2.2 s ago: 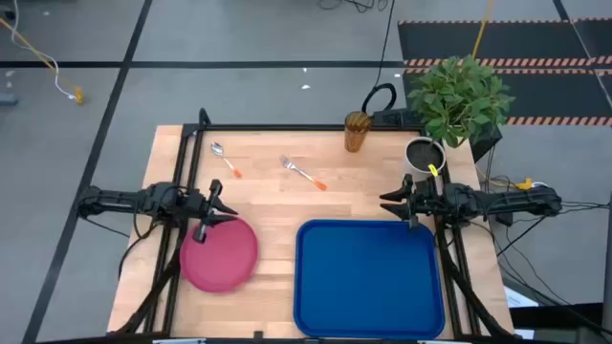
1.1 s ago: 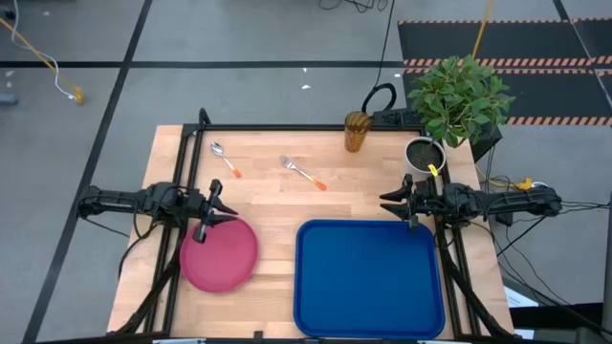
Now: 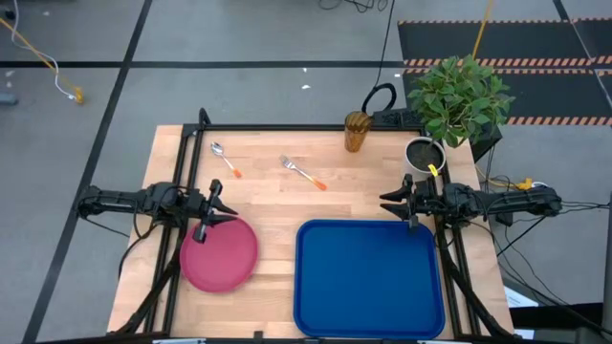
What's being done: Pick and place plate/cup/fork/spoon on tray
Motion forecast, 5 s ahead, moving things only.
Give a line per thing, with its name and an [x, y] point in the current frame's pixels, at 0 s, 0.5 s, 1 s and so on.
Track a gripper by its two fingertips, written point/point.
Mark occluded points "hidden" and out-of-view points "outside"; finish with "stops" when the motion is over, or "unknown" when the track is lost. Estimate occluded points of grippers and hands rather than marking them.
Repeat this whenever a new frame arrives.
robot's left gripper: [237, 215]/[236, 219] [237, 215]/[236, 219] [235, 211]/[234, 216] [217, 199]/[216, 204] [213, 170]/[214, 175] [241, 155]/[243, 160] [256, 153]/[258, 157] [257, 158]/[259, 162] [257, 165]/[259, 169] stops
robot's right gripper: [379, 207]/[378, 200] [379, 207]/[378, 200] [380, 195]/[381, 188] [381, 193]/[382, 186] [385, 192]/[385, 184] [359, 174]/[362, 165] [341, 151]/[345, 143] [344, 138]/[347, 131] [353, 134]/[356, 128] [355, 138]/[358, 131] [361, 136]/[361, 136]

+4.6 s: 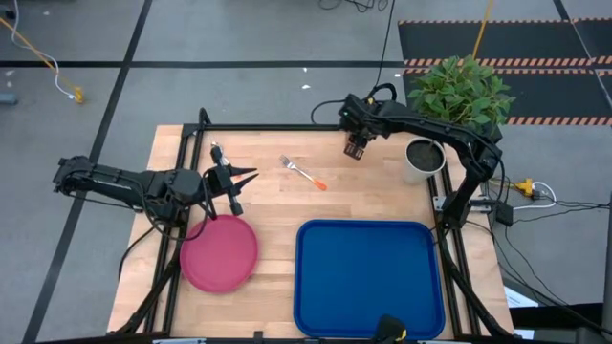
amber plastic cup: [357, 132] hidden hidden hidden [412, 234] [414, 234] [417, 237] stops
robot's left gripper: [257, 169]/[259, 173] [257, 170]/[259, 175] [257, 169]/[259, 174] [257, 169]/[259, 174] [258, 167]/[259, 171] [258, 175]/[259, 179] [258, 181]/[259, 186] stops
robot's right gripper: [356, 138]/[359, 132] [360, 139]/[361, 139] [393, 191]/[393, 191] [408, 230]/[408, 230] [411, 239]/[411, 239] [409, 240]/[410, 239] [406, 242]/[412, 237] [413, 239]/[420, 234] [401, 216]/[407, 211] [370, 205]/[375, 198] [354, 207]/[356, 199]

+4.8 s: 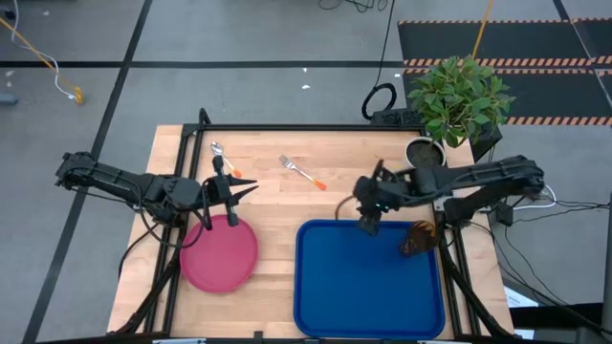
amber plastic cup: [419, 238] [419, 238] [419, 238] [419, 238] [419, 238] [419, 238] [414, 234] [405, 228] [397, 223] [390, 218] [387, 211]
blue tray: [368, 279] [368, 279] [368, 279] [368, 279] [368, 279] [368, 278] [363, 274] [354, 268] [346, 263] [339, 258] [334, 249]
robot's right gripper: [358, 207]/[361, 199] [347, 211]/[348, 205] [342, 219]/[343, 212] [333, 221]/[333, 214] [337, 225]/[337, 218] [336, 223]/[336, 220] [329, 222]/[329, 219] [322, 214]/[322, 211] [316, 211]/[316, 209] [308, 206]/[308, 203] [306, 197]/[306, 194]

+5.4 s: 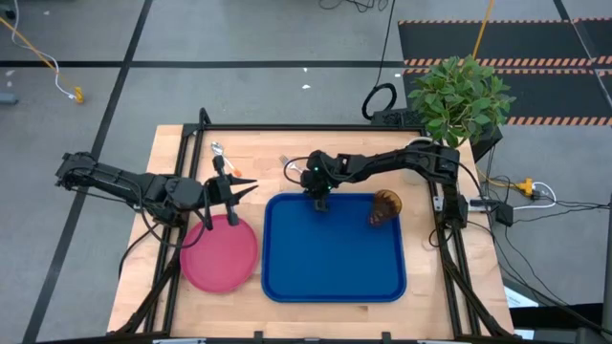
amber plastic cup: [384, 208] [382, 204] [379, 198] stops
robot's left gripper: [257, 181]/[259, 185] [261, 179]/[262, 184] [271, 182]/[272, 186] [271, 182]/[272, 186] [271, 182]/[272, 187] [270, 181]/[271, 186] [259, 185]/[260, 189] [241, 221]/[242, 225] [242, 271]/[243, 274] [227, 281]/[228, 284] [229, 289]/[230, 293]
robot's right gripper: [303, 197]/[303, 194] [302, 191]/[302, 189] [296, 186]/[296, 184] [296, 188]/[296, 183] [298, 190]/[298, 181] [321, 188]/[323, 179] [317, 214]/[316, 204] [311, 216]/[309, 204] [320, 209]/[318, 197] [321, 214]/[319, 202] [322, 216]/[320, 204]

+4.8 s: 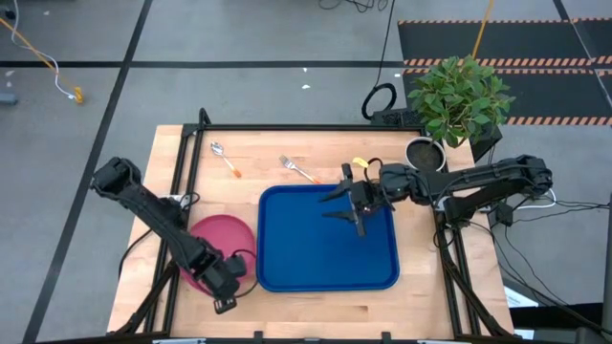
pink plate: [217, 253] [211, 258] [212, 249] [218, 237] [231, 223] [232, 221] [220, 227] [220, 226] [217, 216] [232, 206] [266, 204]
robot's left gripper: [229, 291]/[230, 294] [227, 286]/[229, 292] [229, 284]/[230, 286] [222, 269]/[223, 269] [235, 243]/[235, 243] [238, 241]/[238, 241] [211, 253]/[215, 266] [217, 252]/[223, 271] [213, 252]/[214, 253] [234, 243]/[234, 244] [263, 243]/[264, 243]
robot's right gripper: [321, 215]/[319, 202] [322, 216]/[320, 204] [322, 215]/[320, 203] [322, 215]/[319, 203] [322, 215]/[319, 203] [322, 215]/[320, 203] [323, 216]/[320, 204] [322, 214]/[320, 202] [322, 214]/[320, 202] [322, 214]/[320, 202] [329, 199]/[329, 187]

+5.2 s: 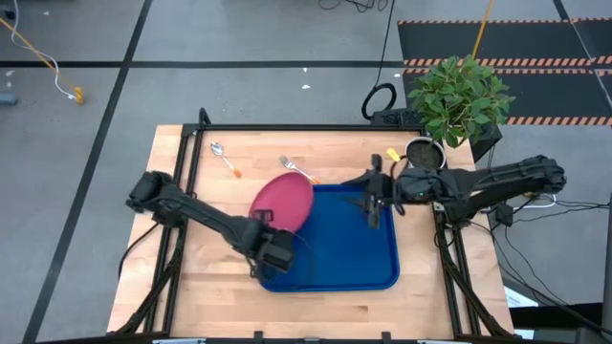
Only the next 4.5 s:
pink plate: [281, 205] [310, 223] [319, 228] [328, 237] [334, 243] stops
robot's left gripper: [269, 242]/[269, 242] [290, 254]/[290, 254] [296, 257]/[296, 257] [302, 264]/[302, 265] [305, 260]/[301, 266] [303, 258]/[298, 265] [303, 258]/[298, 265] [303, 258]/[298, 265] [303, 258]/[299, 265] [310, 246]/[306, 252]
robot's right gripper: [342, 196]/[343, 184] [352, 203]/[354, 191] [358, 201]/[360, 190] stops

